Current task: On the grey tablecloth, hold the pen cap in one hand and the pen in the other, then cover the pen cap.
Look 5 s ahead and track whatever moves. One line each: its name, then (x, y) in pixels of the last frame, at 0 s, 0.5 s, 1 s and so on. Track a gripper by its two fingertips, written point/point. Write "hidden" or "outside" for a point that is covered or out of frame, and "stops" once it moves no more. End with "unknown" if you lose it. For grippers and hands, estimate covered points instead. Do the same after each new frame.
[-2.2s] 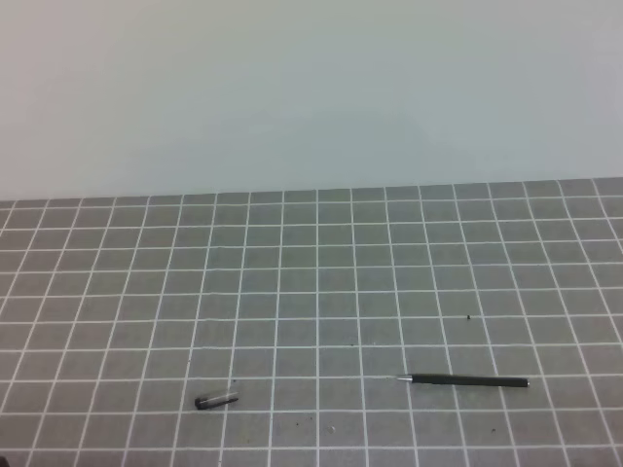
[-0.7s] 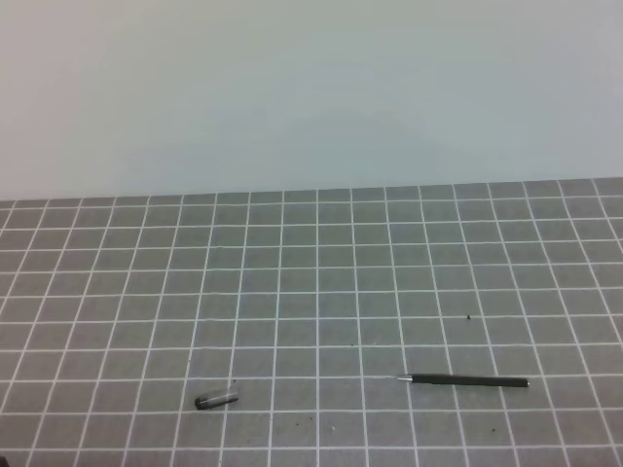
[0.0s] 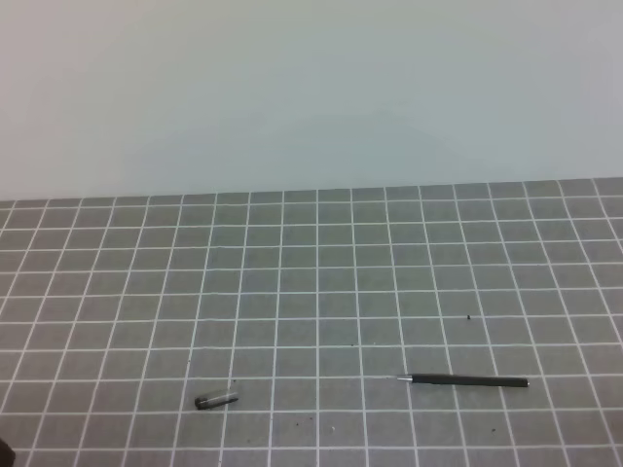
left black gripper: outside outside outside outside outside (60, 319)/(23, 464) (98, 341)/(54, 444) (160, 362)/(118, 437) (198, 383)/(173, 448) (215, 405)/(197, 457) (229, 404)/(213, 446)
right black gripper: outside outside outside outside outside (600, 384)/(621, 465) (575, 411)/(608, 465) (558, 428)/(599, 465) (557, 439)/(599, 465) (557, 451)/(599, 465) (559, 461)/(600, 465)

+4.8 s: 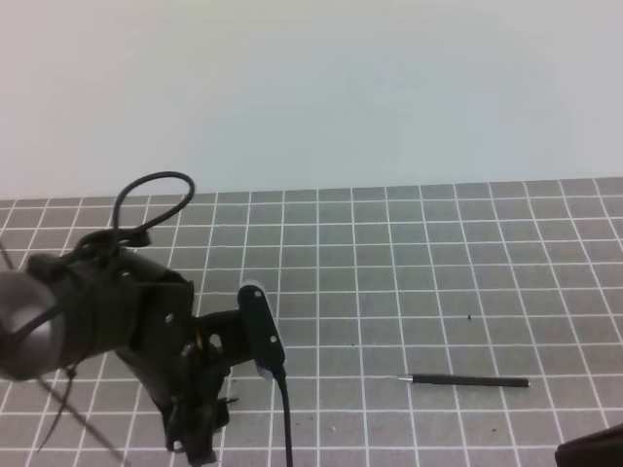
black pen: (464, 380) (464, 380) (464, 380) (464, 380) (464, 380) (464, 380) (464, 380) (464, 380) (464, 380) (466, 391) (484, 353)
left black gripper: (223, 416)/(204, 461) (238, 385)/(227, 424) (235, 396)/(225, 432) (226, 400)/(207, 435) (217, 403)/(190, 439) (212, 408)/(179, 442) (210, 414)/(179, 446) (209, 419)/(179, 450) (209, 421)/(180, 450) (211, 421)/(182, 450) (209, 422)/(175, 453)
right black gripper: (558, 457)/(599, 465) (561, 465)/(602, 465) (563, 465)/(604, 465) (569, 445)/(611, 465) (575, 424)/(619, 463) (567, 409)/(609, 458) (536, 405)/(574, 446) (505, 402)/(539, 434) (487, 398)/(519, 430) (484, 399)/(513, 434) (511, 366)/(539, 408)

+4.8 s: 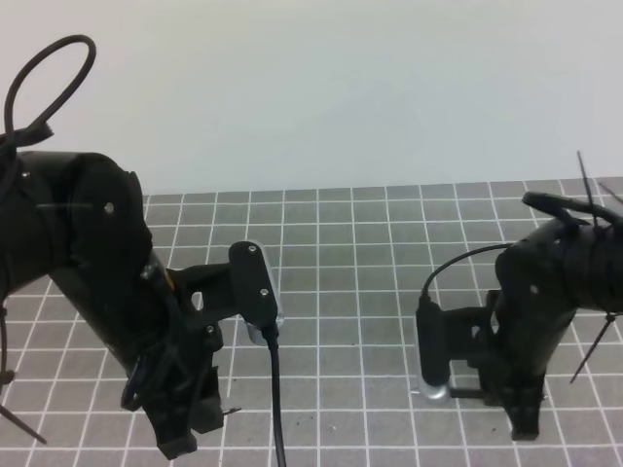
clear and black pen cap: (216, 411) (210, 412) (220, 409) (233, 402) (264, 377) (293, 365) (300, 357) (302, 358) (305, 356) (310, 355) (315, 348)
black pen: (479, 394) (493, 292) (451, 303) (416, 309) (405, 302) (402, 305) (400, 305) (389, 308) (379, 314) stops
left black gripper: (211, 421)/(182, 450) (204, 423)/(165, 457) (215, 422)/(175, 457) (229, 414)/(190, 451) (259, 389)/(229, 423) (289, 378)/(265, 405) (296, 373)/(272, 400) (298, 373)/(274, 399) (303, 369)/(281, 394) (309, 361)/(293, 384) (315, 348)/(304, 369)
right black gripper: (495, 400)/(525, 435) (533, 316)/(560, 368) (485, 305)/(519, 302) (443, 294)/(481, 249) (428, 285)/(458, 249) (422, 287)/(451, 253) (422, 286)/(450, 253) (412, 289)/(442, 255) (401, 296)/(429, 262) (393, 303)/(414, 274) (391, 305)/(407, 278)

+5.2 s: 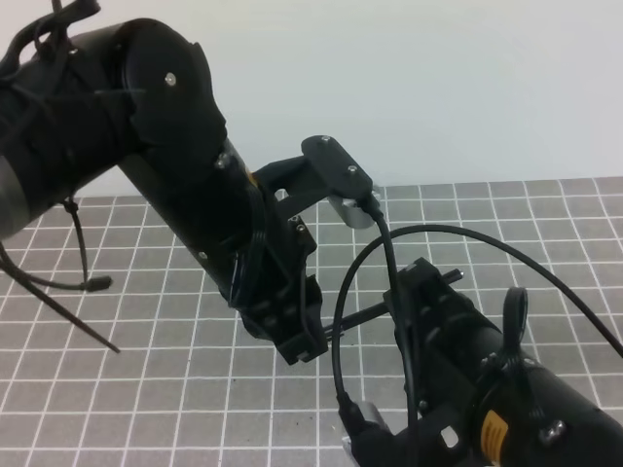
clear and black pen cap: (317, 339) (317, 338) (274, 405) (373, 301) (487, 305) (492, 328) (474, 354) (459, 376) (453, 379) stops
black pen: (386, 307) (386, 316) (341, 366) (436, 313) (504, 374) (520, 389) (503, 406) (487, 420) (482, 421) stops
left black gripper: (317, 336)/(310, 355) (315, 333)/(308, 353) (339, 261)/(341, 315) (268, 224)/(270, 291) (219, 229)/(228, 275) (200, 292)/(207, 366) (204, 306)/(210, 378) (208, 320)/(211, 391) (209, 319)/(211, 399) (222, 281)/(225, 360) (241, 287)/(251, 347)
right black gripper: (397, 297)/(417, 268) (401, 308)/(430, 272) (359, 351)/(384, 315) (462, 326)/(545, 272) (500, 391)/(465, 426) (511, 377)/(473, 407) (493, 389)/(455, 419) (486, 385)/(448, 413) (516, 326)/(481, 351) outside outside

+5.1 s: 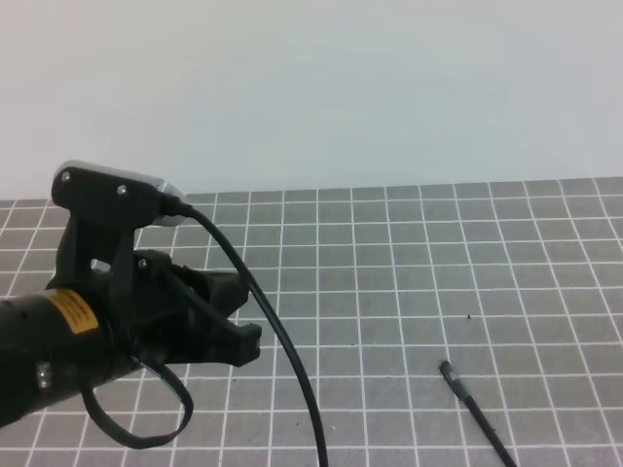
left black gripper: (244, 288)/(256, 344) (242, 266)/(255, 332) (208, 258)/(212, 362) (18, 360)/(0, 443) outside outside outside outside outside outside outside

